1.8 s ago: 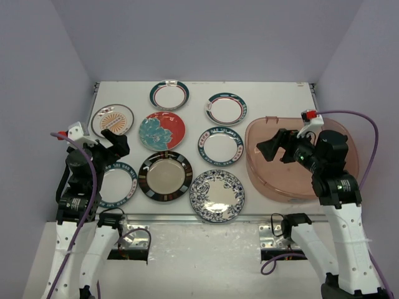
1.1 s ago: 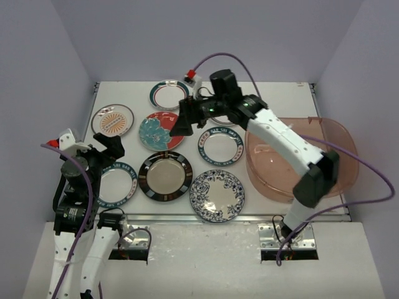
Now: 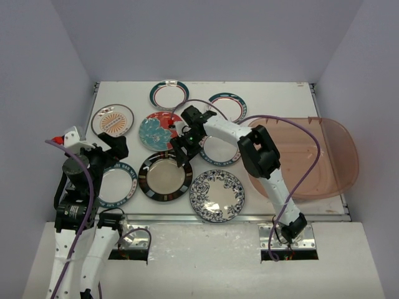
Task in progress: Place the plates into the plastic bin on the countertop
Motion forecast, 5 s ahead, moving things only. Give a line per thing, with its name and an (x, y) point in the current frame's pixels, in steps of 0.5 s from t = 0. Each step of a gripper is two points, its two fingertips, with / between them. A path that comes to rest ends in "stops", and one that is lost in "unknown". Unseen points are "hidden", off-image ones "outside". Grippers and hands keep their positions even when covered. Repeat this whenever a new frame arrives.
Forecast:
dark-rimmed cream plate: (165, 176) (165, 178) (164, 179) (164, 170) (176, 141) (213, 126) (261, 125) (284, 131) (282, 148) (278, 160) (279, 164)
robot's left gripper: (102, 145)/(124, 137) (104, 144)/(126, 137) (104, 144)/(126, 137) (103, 144)/(126, 137) (103, 144)/(125, 137) (103, 144)/(125, 137) (105, 144)/(128, 138) (104, 144)/(127, 138) (103, 144)/(126, 138) (103, 144)/(126, 138) (143, 157)/(160, 152)
robot's right gripper: (179, 166)/(188, 160) (181, 165)/(184, 164) (182, 167)/(182, 167) (180, 160)/(180, 160) (187, 135)/(187, 135) (256, 108)/(256, 108) (299, 121)/(299, 121) (301, 141)/(301, 141) (296, 159)/(296, 159) (290, 160)/(296, 170) (301, 137)/(310, 156)

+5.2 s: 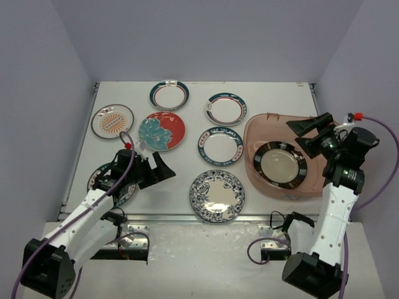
blue floral plate: (217, 196) (217, 196) (219, 193) (198, 163) (215, 151) (237, 146) (292, 129) (284, 153) (284, 159) (280, 160) (280, 163)
robot's left gripper: (159, 180)/(175, 175) (190, 187)/(199, 186) (196, 186)/(197, 186) (173, 157)/(174, 157) (188, 146)/(188, 146) (171, 123)/(186, 119) (138, 140)/(161, 139) (143, 148)/(166, 150) stops
robot's right gripper: (289, 122)/(296, 137) (259, 142)/(264, 137) (257, 141)/(260, 139) (254, 133)/(256, 134) (235, 144)/(239, 144) (257, 138)/(257, 138) (310, 141)/(310, 141) (298, 165)/(298, 165) (295, 154)/(305, 169) (289, 156)/(300, 173) (287, 158)/(301, 174)

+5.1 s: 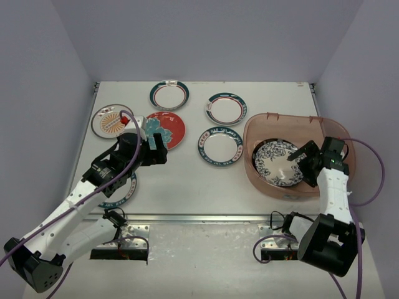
red plate with teal flower: (162, 131) (162, 131) (162, 131) (162, 131) (162, 131) (163, 131) (165, 134) (175, 142) (197, 143) (218, 147) (275, 131)
robot's left gripper: (142, 150)/(165, 150) (142, 150)/(165, 150) (146, 155)/(166, 148) (144, 157)/(156, 141) (145, 149)/(152, 138) (147, 145)/(149, 142) (148, 149)/(149, 149) (154, 148)/(154, 148) (174, 148)/(175, 148) (164, 134)/(173, 128) (135, 136)/(154, 133)
robot's right gripper: (289, 159)/(302, 177) (284, 144)/(295, 160) (276, 122)/(283, 122) (247, 141)/(260, 137) (232, 165)/(244, 162) (233, 166)/(241, 158) (235, 155)/(246, 149) (223, 129)/(233, 130) (210, 132)/(217, 133) (227, 141)/(227, 141) (302, 135)/(302, 135)

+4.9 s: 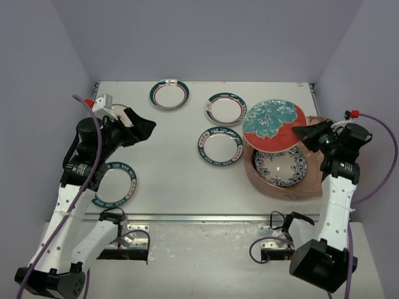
red plate with teal flower: (274, 126) (279, 149) (275, 156) (277, 157) stops
white plate with lettered green rim: (221, 146) (221, 146) (221, 146) (221, 146) (221, 146) (221, 146) (221, 147) (213, 157) (213, 163) (268, 136) (288, 155)
robot's left gripper: (135, 127)/(154, 123) (136, 144)/(156, 142) (136, 144)/(156, 143) (137, 144)/(157, 143) (152, 149)/(169, 145) (192, 147)/(205, 141) (205, 144)/(205, 144) (183, 151)/(183, 151) (184, 164)/(184, 164) (157, 153)/(173, 151) (158, 161)/(175, 159)
robot's right gripper: (293, 128)/(293, 128) (298, 153)/(298, 153) (288, 149)/(295, 163) (303, 140)/(314, 159) (240, 131)/(252, 135) (219, 166)/(227, 160) (223, 170)/(229, 163) (220, 164)/(233, 161) (225, 159)/(225, 159) (296, 142)/(296, 142) (301, 165)/(301, 165)

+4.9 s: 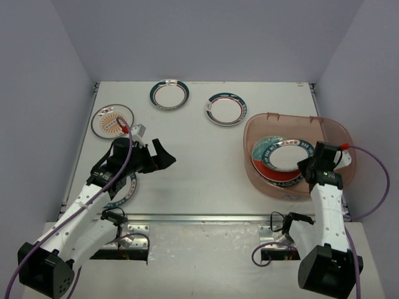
white plate with lettered green rim: (289, 155) (285, 157) (281, 159) stops
white plate with green and red rim: (226, 109) (226, 109) (226, 109) (226, 109) (227, 108) (223, 143) (226, 164) (262, 143) (277, 143) (276, 149) (278, 153)
robot's left gripper: (158, 161)/(175, 160) (163, 165)/(178, 163) (180, 156)/(193, 147) (206, 122)/(215, 108) (215, 115)/(215, 115) (197, 133)/(197, 133) (201, 164)/(201, 164) (183, 148)/(197, 146) (145, 148)/(166, 145) (160, 168)/(179, 168) (163, 172)/(181, 171)
robot's right gripper: (303, 164)/(303, 164) (287, 155)/(301, 170) (272, 141)/(283, 152) (254, 163)/(259, 156) (252, 163)/(258, 159) (254, 150)/(260, 149) (236, 149)/(248, 149) (256, 147)/(256, 147) (299, 141)/(299, 142) (291, 149)/(294, 152) (296, 139)/(311, 155)

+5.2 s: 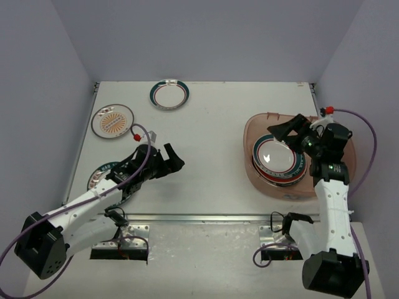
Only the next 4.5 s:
white plate with green and red rim: (170, 95) (170, 95) (170, 95) (170, 98) (189, 115) (208, 143) (239, 144) (274, 137) (283, 150) (281, 155)
robot's left gripper: (164, 167)/(182, 162) (163, 119)/(173, 105) (165, 113)/(169, 100) (165, 107)/(165, 107) (176, 130)/(176, 130) (191, 158)/(191, 158) (186, 158)/(195, 156) (135, 144)/(156, 139) (138, 152)/(160, 149) (136, 155)/(157, 148)
robot's right gripper: (270, 128)/(282, 137) (241, 157)/(247, 151) (246, 163)/(251, 155) (249, 157)/(257, 153) (247, 150)/(257, 146) (238, 142)/(250, 143) (237, 152)/(237, 152) (297, 147)/(297, 147) (295, 153)/(299, 157) (286, 152)/(304, 165)

